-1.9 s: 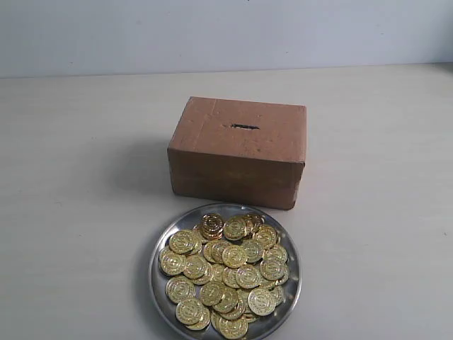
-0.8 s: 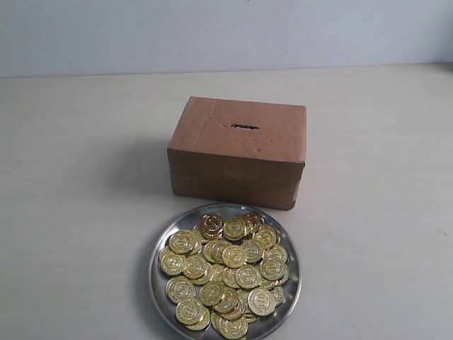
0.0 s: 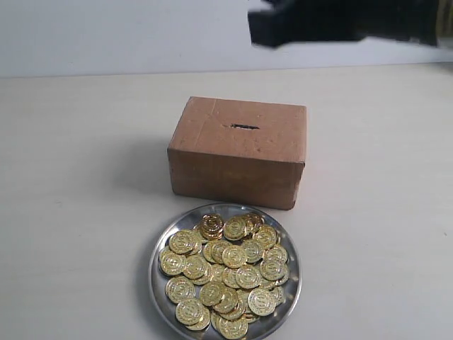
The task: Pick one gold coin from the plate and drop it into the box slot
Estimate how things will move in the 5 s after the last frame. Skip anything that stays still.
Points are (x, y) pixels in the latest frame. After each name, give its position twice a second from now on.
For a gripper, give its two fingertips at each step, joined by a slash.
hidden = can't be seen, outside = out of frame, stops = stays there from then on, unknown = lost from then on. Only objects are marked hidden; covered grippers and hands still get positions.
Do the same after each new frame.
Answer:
robot's right gripper: outside (284, 43)/(285, 43) (228, 171)/(233, 167) (164, 208)/(195, 179) (162, 241)/(189, 210) (171, 253)/(199, 224) (168, 249)/(195, 222) (155, 265)/(180, 234) (166, 257)/(191, 229) stops

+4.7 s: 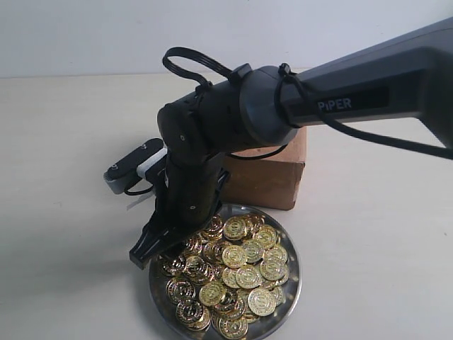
robot's right gripper: (164, 259)/(190, 231) (162, 261)/(189, 233) (161, 260)/(187, 233) (161, 261)/(187, 235) (175, 269)/(200, 241) (182, 275)/(206, 245) (189, 276)/(211, 246) (190, 274)/(210, 247) (193, 272)/(209, 249) (193, 271)/(207, 247) (128, 305)/(142, 273)

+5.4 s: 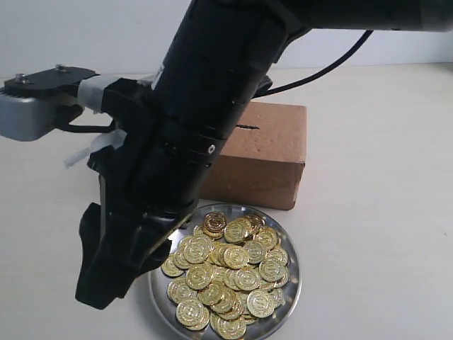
gold coin: hidden hidden hidden hidden hidden hidden hidden hidden (57, 307) (173, 177) (244, 120)
robot's left gripper: outside outside outside outside outside outside outside outside outside (170, 167)/(169, 169) (268, 107)/(268, 108)
robot's right gripper: (90, 301)/(108, 263) outside outside outside outside outside outside outside (143, 221)/(167, 153) outside outside

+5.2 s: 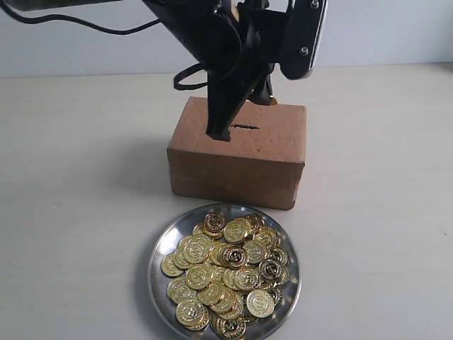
gold coin: (269, 101) (249, 115) hidden hidden hidden hidden hidden hidden hidden hidden hidden
robot's left gripper: (266, 102)/(266, 104) (243, 120)/(242, 121) (242, 124)/(242, 125) (243, 131)/(242, 132) (247, 115)/(243, 140) (226, 67)/(226, 68) (73, 28)/(73, 28) outside outside (15, 261)/(15, 261) (8, 254)/(8, 255)
robot's right gripper: outside outside outside outside outside (316, 281)/(317, 275) (383, 82)/(383, 81) (382, 180)/(382, 180) (383, 183)/(384, 183) (377, 202)/(377, 201) (432, 167)/(432, 167)

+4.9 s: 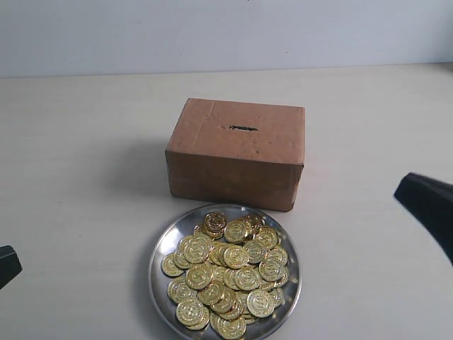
robot's left gripper: (15, 262)/(15, 262) outside outside outside outside outside outside outside outside outside outside
robot's right gripper: (394, 191)/(394, 191) outside outside outside outside outside outside outside stops

